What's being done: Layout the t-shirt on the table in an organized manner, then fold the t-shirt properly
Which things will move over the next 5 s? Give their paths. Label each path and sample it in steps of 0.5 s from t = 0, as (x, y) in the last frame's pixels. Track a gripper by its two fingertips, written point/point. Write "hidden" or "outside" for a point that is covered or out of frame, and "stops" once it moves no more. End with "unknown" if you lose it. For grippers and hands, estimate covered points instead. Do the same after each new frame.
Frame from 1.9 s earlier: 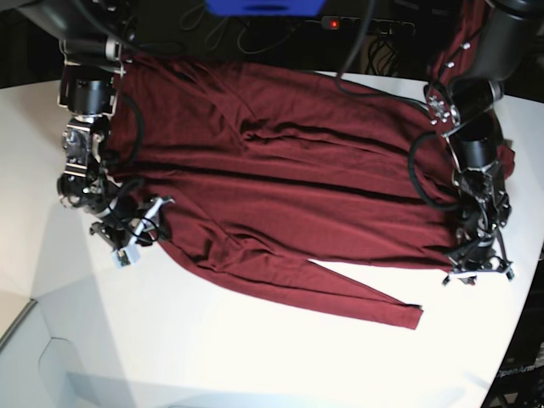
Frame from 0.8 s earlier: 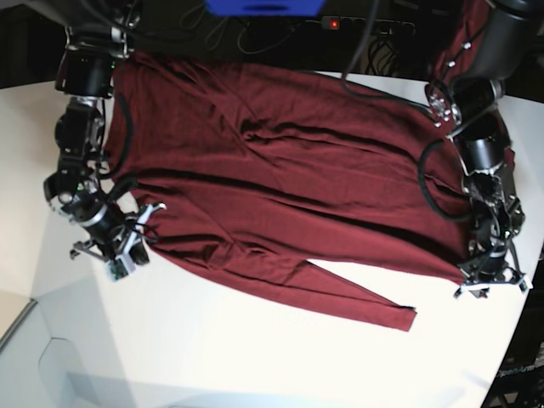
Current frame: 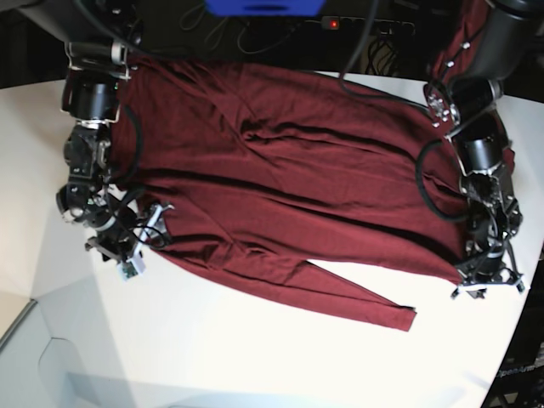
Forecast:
dark red long-sleeved shirt: (287, 179) (287, 179) (287, 180) (288, 179) (288, 174) (288, 168) (287, 162) (285, 158) (285, 156) stops
robot's left gripper: (474, 299)/(473, 300) (473, 294)/(472, 295) (473, 295)/(472, 295) (477, 283)/(477, 284) (492, 267)/(492, 268) (495, 279)/(495, 279) (497, 236)/(496, 237) (511, 234)/(510, 234) (508, 210)/(507, 211) (503, 192)/(502, 193) (499, 177)/(496, 179)
robot's right gripper: (169, 246)/(142, 257) (172, 238)/(149, 248) (158, 247)/(157, 247) (154, 255)/(153, 256) (152, 236)/(150, 237) (145, 216)/(144, 217) (147, 193)/(145, 194) (147, 169)/(145, 170) (147, 150)/(145, 151) (148, 140)/(147, 140) (150, 127)/(149, 127)

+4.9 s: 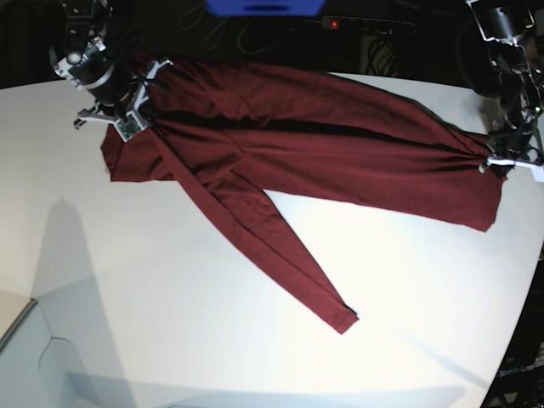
robot's left gripper: (498, 178)/(497, 178) (502, 175)/(490, 184) (502, 173)/(491, 182) (500, 174)/(489, 184) (499, 175)/(487, 185) (499, 177)/(487, 187) stops
robot's right gripper: (150, 127)/(149, 127) (162, 120)/(137, 137) (128, 173)/(92, 189) (250, 229)/(219, 252) (270, 235)/(252, 249) (252, 233)/(236, 246) (244, 239)/(243, 239) (249, 259)/(248, 259) (340, 210)/(339, 211) (313, 225)/(305, 234) (320, 207)/(304, 227)

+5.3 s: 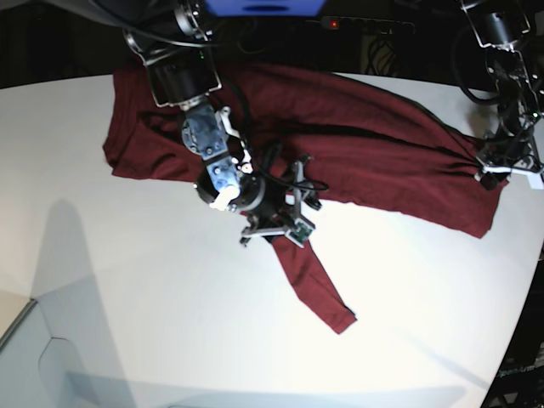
dark red long-sleeved shirt: (287, 150) (287, 150) (288, 150) (289, 147) (290, 141) stops
robot's left gripper: (497, 180)/(485, 190) (494, 180)/(483, 190) (493, 181)/(482, 191) (492, 181)/(481, 192) (492, 181)/(481, 192) (494, 183)/(480, 195) (508, 205)/(482, 222) (451, 250)/(418, 262) (362, 246)/(323, 241) (373, 229)/(339, 224) (365, 227)/(340, 224)
robot's right gripper: (317, 211)/(301, 230) (308, 213)/(291, 230) (303, 221)/(301, 223) (306, 248)/(304, 250) (387, 190)/(385, 192) (387, 167)/(386, 169) (389, 133)/(383, 148) (286, 194)/(274, 206) (213, 202)/(199, 211) stops

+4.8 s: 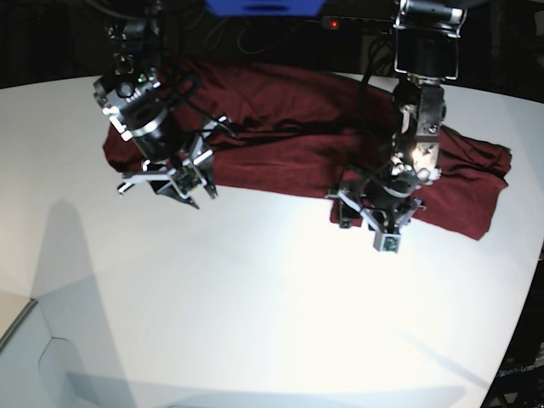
robot's left gripper: (365, 230)/(340, 226) (361, 227)/(346, 225) (355, 233)/(353, 233) (457, 228)/(455, 228) (498, 209)/(496, 210) (510, 213)/(508, 214) (510, 207)/(496, 217) (514, 202)/(493, 217) (505, 200)/(482, 211) (498, 196)/(472, 202) (491, 197)/(472, 202)
robot's right gripper: (213, 198)/(199, 207) (212, 200)/(198, 209) (212, 200)/(198, 209) (212, 199)/(199, 209) (223, 196)/(209, 206) (221, 189)/(207, 198) stops

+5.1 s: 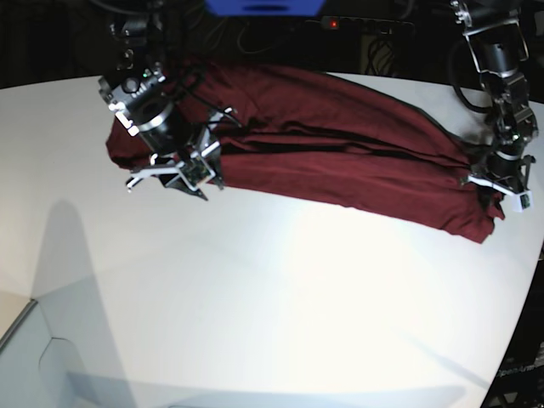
dark red long-sleeved shirt: (295, 139) (300, 138) (306, 135) (284, 127) stops
robot's left gripper: (489, 197)/(478, 200) (495, 193)/(491, 194) (506, 213)/(501, 215) (435, 200)/(429, 199) (348, 177)/(342, 173) (326, 165)/(320, 161) (327, 168)/(304, 151) (376, 187)/(341, 167) (406, 192)/(368, 180) (352, 143)/(322, 118) (365, 157)/(333, 133)
robot's right gripper: (220, 189)/(207, 199) (219, 191)/(205, 200) (218, 192)/(205, 202) (198, 204)/(184, 212) (197, 202)/(183, 210) (197, 202)/(183, 210) (197, 203)/(183, 211) (198, 204)/(184, 212) (199, 204)/(185, 212) (198, 209)/(184, 218) (198, 210)/(183, 219)

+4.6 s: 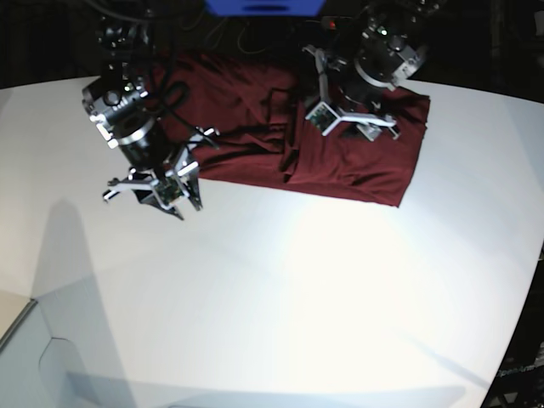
dark red long-sleeved shirt: (284, 127) (284, 127) (284, 127) (283, 128) (276, 138) (271, 151) stops
robot's left gripper: (336, 132)/(308, 103) (386, 174)/(351, 155) (437, 195)/(403, 188) (403, 192)/(368, 179) (400, 177)/(368, 167) (403, 197)/(371, 189) (427, 205)/(392, 199) (452, 184)/(419, 183) (463, 160)/(432, 161) (463, 157)/(431, 158) (464, 155)/(432, 155)
robot's right gripper: (198, 210)/(184, 218) (197, 210)/(183, 219) (193, 197)/(169, 211) (197, 165)/(196, 165) (200, 172)/(199, 172) (193, 201)/(192, 202) (187, 187)/(162, 202) (157, 167)/(125, 179) (171, 164)/(138, 174) (152, 166)/(118, 176) (162, 166)/(129, 176)

